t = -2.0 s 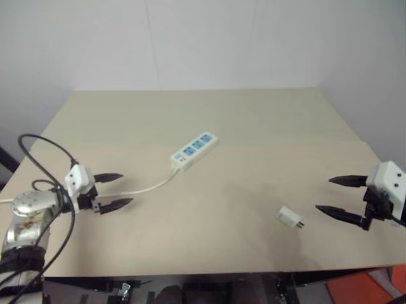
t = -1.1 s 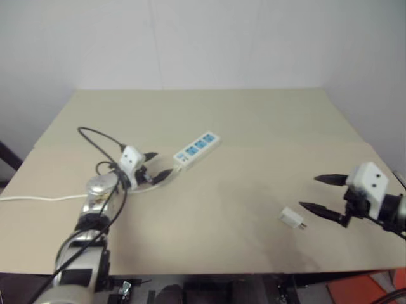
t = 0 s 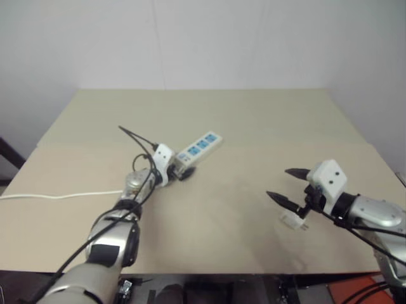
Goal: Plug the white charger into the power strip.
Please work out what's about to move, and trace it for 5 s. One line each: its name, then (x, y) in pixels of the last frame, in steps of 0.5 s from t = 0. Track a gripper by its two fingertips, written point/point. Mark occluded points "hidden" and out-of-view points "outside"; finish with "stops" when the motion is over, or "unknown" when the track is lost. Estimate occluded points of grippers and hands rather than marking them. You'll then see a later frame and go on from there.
white power strip: (199, 151) (202, 157) (205, 164) (206, 181) (208, 192) (209, 197) (209, 196) (210, 199) (212, 202) stops
white charger: (291, 217) (291, 217) (291, 217) (291, 217) (291, 217) (291, 217) (292, 218) (276, 194) (227, 176) (205, 181) (200, 187)
left gripper: (181, 155)/(196, 167) (181, 159)/(195, 174) (182, 164)/(193, 181) (181, 175)/(189, 196) (183, 183)/(188, 207) (183, 187)/(187, 211) (183, 186)/(187, 210) (184, 188)/(188, 212) (186, 190)/(189, 214) stops
right gripper: (284, 171)/(266, 192) (284, 173)/(266, 193) (284, 174)/(266, 195) (285, 186)/(270, 207) (286, 197)/(272, 216) (288, 205)/(276, 221) (288, 208)/(278, 217) (274, 187)/(266, 196) (223, 166)/(219, 176) (198, 171)/(196, 180) (195, 177)/(192, 186)

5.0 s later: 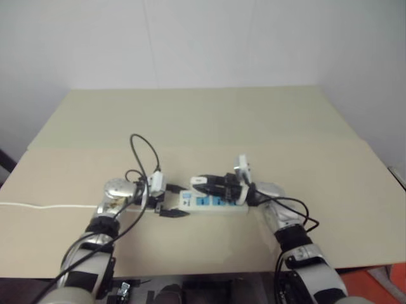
right gripper: (195, 177)/(192, 186) (196, 177)/(194, 184) (196, 178)/(194, 187) (195, 180)/(194, 190) (195, 182)/(193, 193) (193, 181)/(192, 191) (199, 177)/(194, 198) (200, 178)/(196, 198) (198, 180)/(194, 194) stops

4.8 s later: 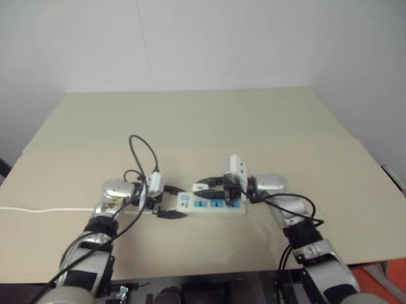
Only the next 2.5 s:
left gripper: (185, 191)/(188, 215) (184, 192)/(187, 216) (185, 192)/(187, 215) (171, 191)/(172, 217) (158, 190)/(156, 219) (144, 191)/(143, 220)
right gripper: (195, 182)/(193, 193) (193, 183)/(191, 194) (197, 184)/(193, 198) (221, 185)/(216, 203) (244, 186)/(238, 208) (264, 184)/(259, 208)

